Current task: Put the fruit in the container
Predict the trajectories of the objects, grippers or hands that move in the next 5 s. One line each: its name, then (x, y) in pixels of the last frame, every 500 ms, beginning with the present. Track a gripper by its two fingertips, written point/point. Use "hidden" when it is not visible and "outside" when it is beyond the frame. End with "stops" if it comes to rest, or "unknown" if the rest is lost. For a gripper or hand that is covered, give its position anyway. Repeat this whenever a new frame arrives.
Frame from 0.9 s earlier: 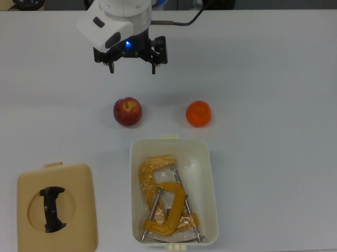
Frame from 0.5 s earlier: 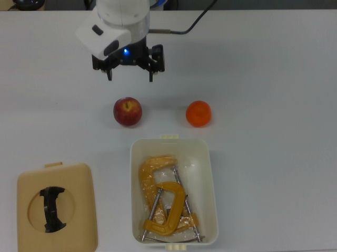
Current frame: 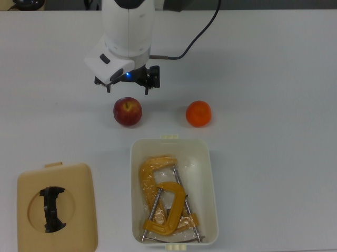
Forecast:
red apple: (127, 112) (127, 112) (127, 112) (127, 113) (123, 111) (141, 137) (158, 169) (157, 169) (161, 168) stops
gripper: (111, 90)/(145, 92) (115, 97)/(147, 99) (114, 104)/(145, 106) (114, 114)/(141, 118) (109, 111)/(140, 118) (123, 130)/(154, 142) (139, 146)/(172, 163) (145, 112)/(181, 121) (180, 101)/(213, 105) (183, 106)/(213, 110) (187, 107)/(215, 111)

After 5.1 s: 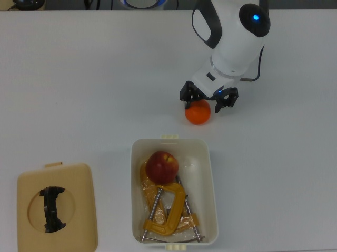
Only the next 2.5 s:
orange: (197, 112) (197, 117) (179, 132) (182, 157) (191, 167) (191, 166)
gripper: (188, 107)/(216, 111) (187, 113)/(211, 117) (166, 119)/(194, 127) (155, 142)/(187, 157) (131, 116)/(167, 126) (100, 71)/(138, 72)

